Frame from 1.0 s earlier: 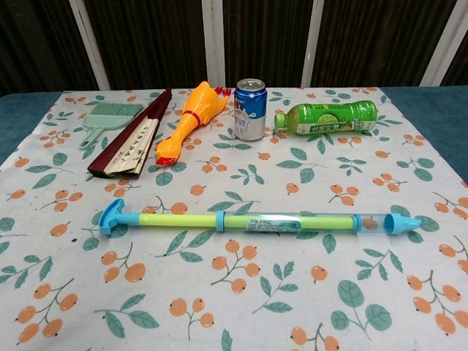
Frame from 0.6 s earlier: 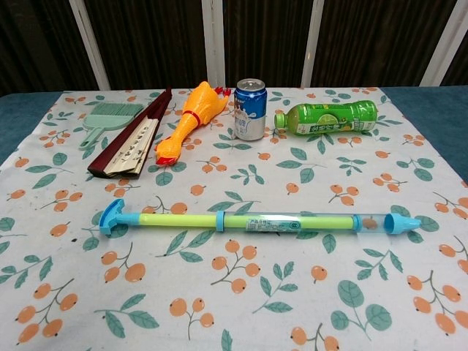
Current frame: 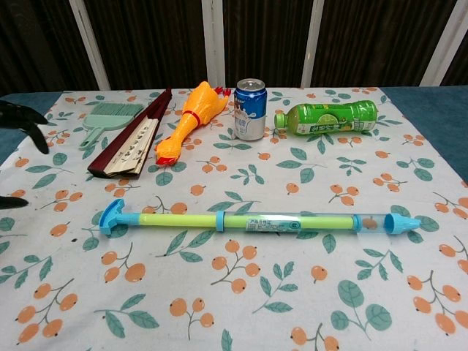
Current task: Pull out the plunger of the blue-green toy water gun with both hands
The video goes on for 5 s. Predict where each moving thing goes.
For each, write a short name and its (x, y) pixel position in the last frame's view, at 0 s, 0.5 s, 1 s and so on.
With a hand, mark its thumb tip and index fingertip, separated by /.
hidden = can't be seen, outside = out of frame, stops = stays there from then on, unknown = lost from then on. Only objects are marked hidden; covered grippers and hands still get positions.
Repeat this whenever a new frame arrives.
blue-green toy water gun: (260, 222) (260, 222) (260, 222) (262, 221) (265, 216) (273, 216) (276, 214) (276, 213) (278, 214) (281, 214) (286, 212)
left robot hand: (27, 203)/(47, 153) (121, 214)/(127, 185) (135, 223)/(136, 200) (140, 224)/(138, 210) (145, 219)/(141, 205) (154, 218)/(150, 205) (156, 215)/(152, 203) (155, 214)/(151, 201) (157, 216)/(153, 203) (156, 217)/(153, 204) (153, 217)/(149, 204)
right robot hand: outside outside outside outside outside (453, 179)/(424, 108) (391, 211)/(372, 176) (397, 221)/(384, 192) (403, 229)/(392, 205) (410, 230)/(404, 209) (425, 225)/(421, 206)

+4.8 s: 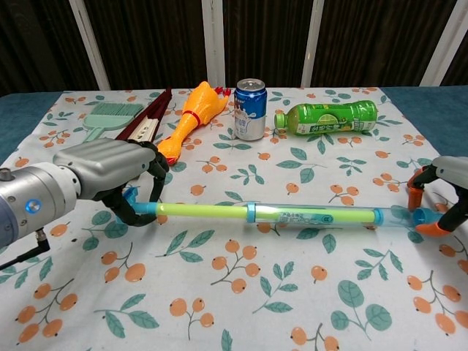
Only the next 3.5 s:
blue-green toy water gun: (283, 214) (290, 210) (298, 202) (307, 195) (314, 191) (320, 189) (324, 196) (326, 207)
left robot hand: (156, 217)/(152, 204) (149, 217)/(145, 203) (140, 213)/(136, 199) (128, 208)/(124, 195) (118, 206)/(115, 193) (115, 207)/(112, 193) (107, 214)/(120, 177) (99, 222)/(132, 154)
right robot hand: (417, 228)/(413, 210) (438, 220)/(434, 201) (460, 212)/(456, 193) outside outside outside outside outside

